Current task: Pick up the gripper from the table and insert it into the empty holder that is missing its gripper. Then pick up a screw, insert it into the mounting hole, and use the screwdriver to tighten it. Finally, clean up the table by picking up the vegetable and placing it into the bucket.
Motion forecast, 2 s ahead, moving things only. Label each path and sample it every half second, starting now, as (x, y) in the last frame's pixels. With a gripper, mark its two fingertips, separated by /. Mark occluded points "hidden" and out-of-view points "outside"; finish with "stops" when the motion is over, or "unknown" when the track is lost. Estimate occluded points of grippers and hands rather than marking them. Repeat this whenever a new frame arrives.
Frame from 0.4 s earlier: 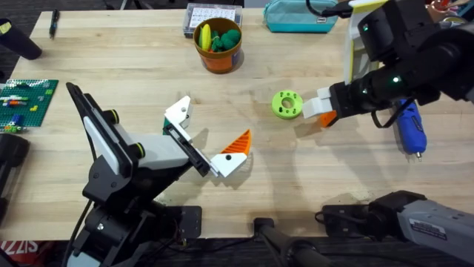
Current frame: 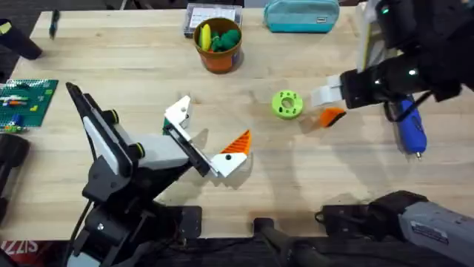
right gripper: (313, 101)/(360, 98) (313, 111)/(358, 109) (311, 116)/(353, 118) (318, 115)/(342, 120) (324, 113)/(334, 120)

